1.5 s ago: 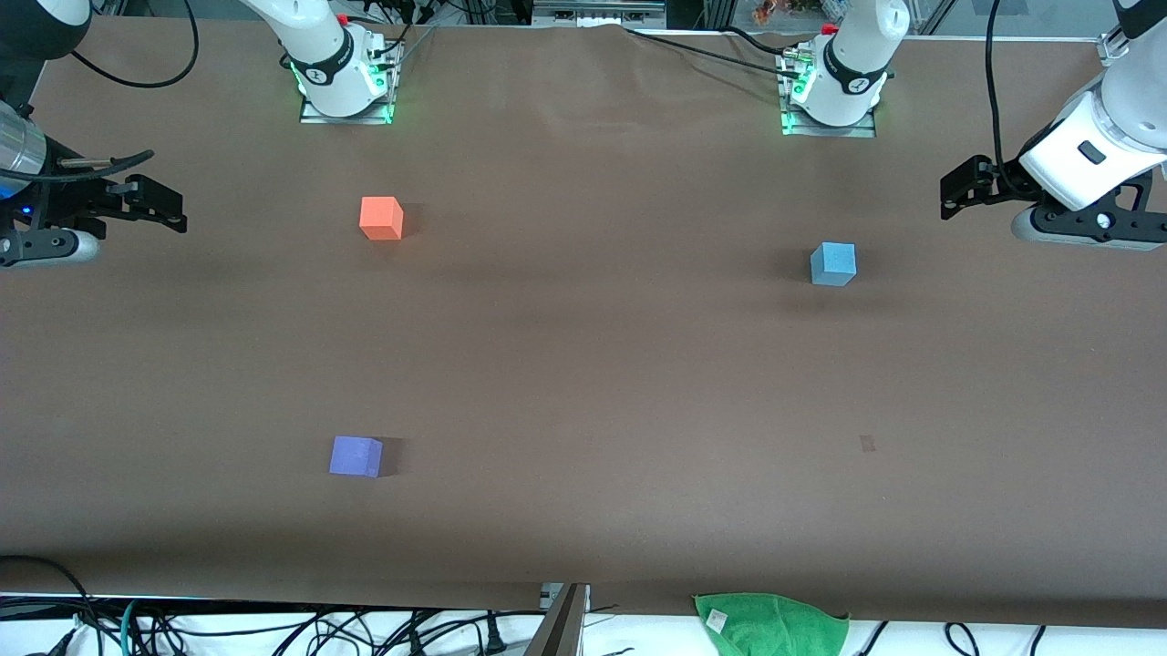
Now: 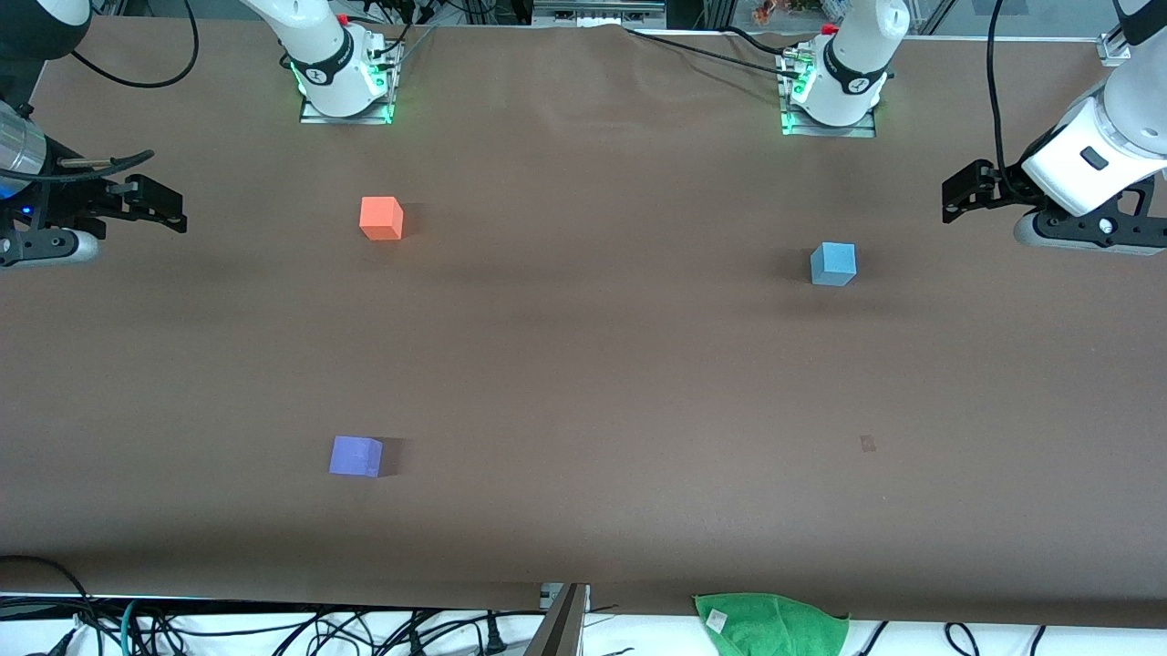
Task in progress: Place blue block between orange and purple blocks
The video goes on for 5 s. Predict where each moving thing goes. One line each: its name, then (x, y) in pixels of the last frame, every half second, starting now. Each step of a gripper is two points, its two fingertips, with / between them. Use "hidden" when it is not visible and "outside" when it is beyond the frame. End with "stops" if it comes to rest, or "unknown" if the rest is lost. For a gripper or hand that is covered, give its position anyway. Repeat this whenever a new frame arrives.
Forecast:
robot's left gripper: (947, 215)/(1021, 222) (946, 214)/(1019, 220) (932, 234)/(1003, 240) (915, 234)/(980, 240) (867, 251)/(922, 257) (835, 253)/(885, 260) (821, 257)/(868, 263) (809, 263)/(853, 270) (814, 253)/(842, 258) (837, 258)/(868, 263) (762, 272)/(796, 281)

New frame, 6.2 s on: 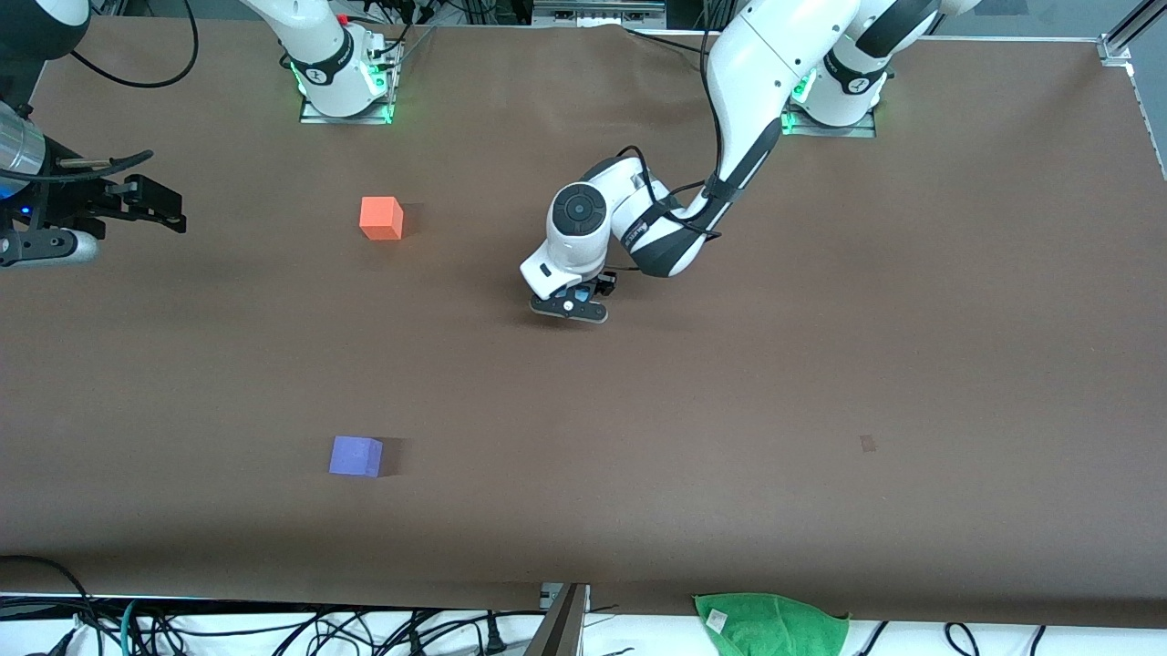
robot's left gripper: (559, 285)/(588, 290) (549, 289)/(596, 296) (602, 256)/(659, 259) (772, 241)/(842, 230) (917, 237)/(993, 241) (960, 220)/(1035, 226) (946, 220)/(1021, 227) (946, 220)/(1021, 227) (951, 211)/(1025, 217) (960, 198)/(1036, 204) (959, 200)/(1035, 206)
robot's right gripper: (107, 232)/(181, 226) (108, 232)/(181, 226) (130, 240)/(201, 231) (159, 253)/(226, 242) (215, 273)/(279, 260) (364, 265)/(428, 265) (503, 275)/(558, 284) (543, 290)/(593, 300) (552, 293)/(599, 302) stops

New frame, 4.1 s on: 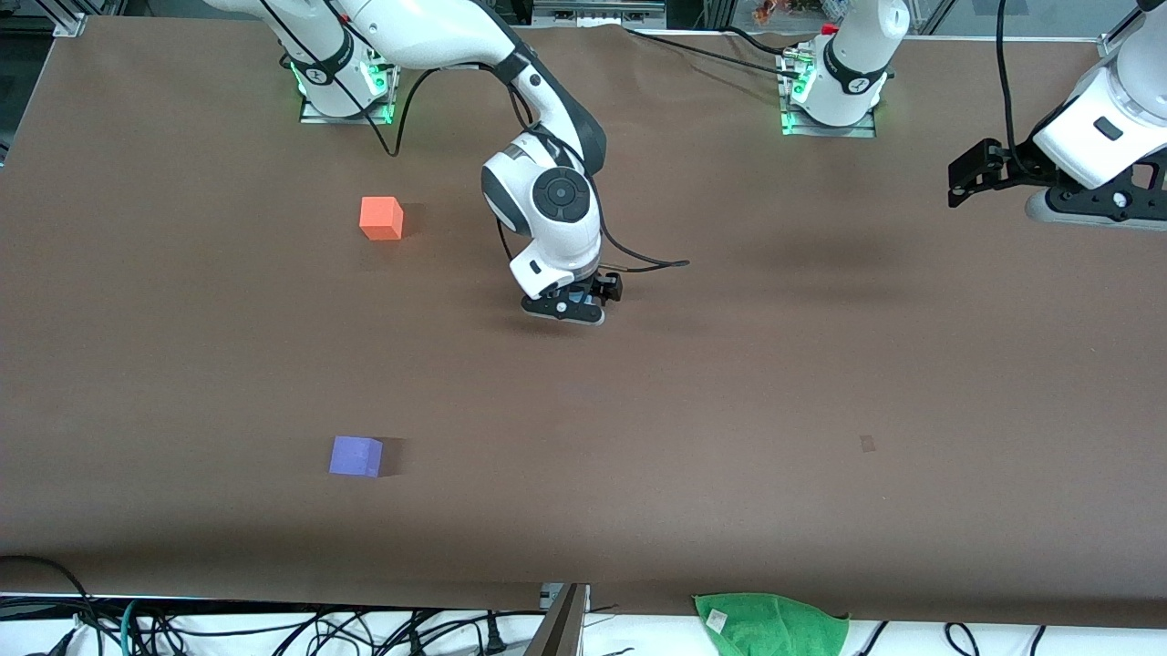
light blue block: (574, 297) (574, 297) (574, 297) (574, 297) hidden hidden (369, 332) stops
robot's right gripper: (554, 293)/(601, 302) (556, 296)/(603, 304) (555, 298)/(601, 306) (564, 304)/(592, 308) (529, 320)/(559, 323) (410, 337)/(443, 337) (341, 341)/(373, 340) (343, 339)/(373, 338) (344, 338)/(373, 338) (328, 343)/(378, 341) (266, 343)/(325, 337)

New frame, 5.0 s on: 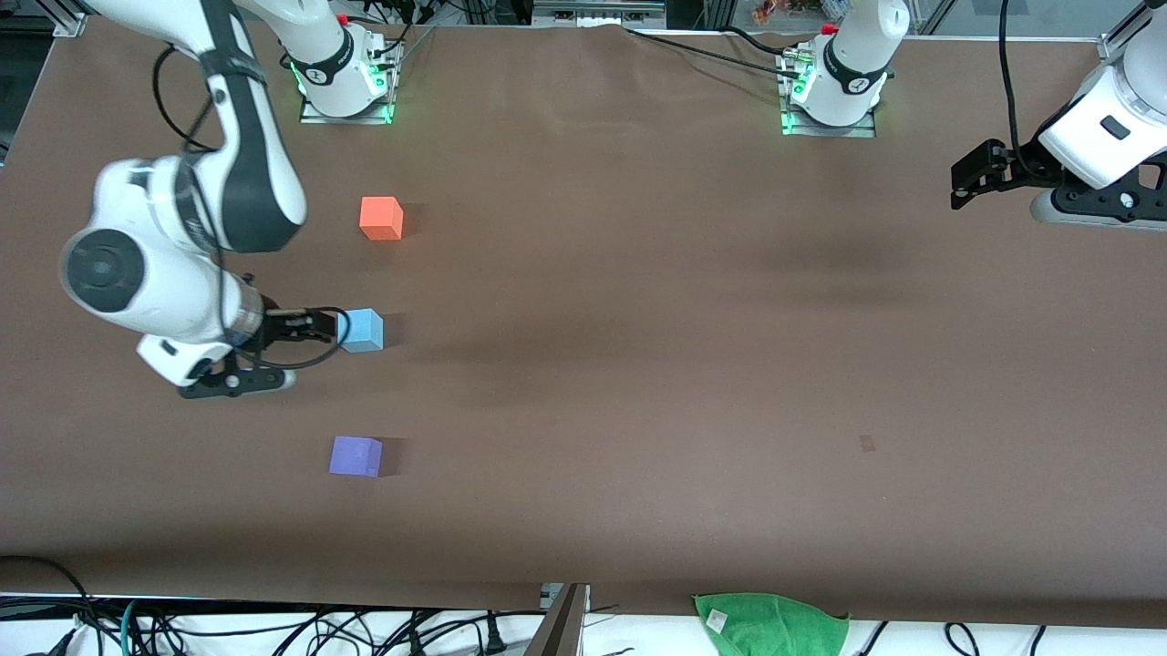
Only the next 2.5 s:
robot's right gripper: (266, 343)/(325, 336) (221, 302)/(288, 294) (190, 264)/(263, 253) (110, 237)/(189, 231) (128, 225)/(203, 217) (129, 227)/(205, 219)

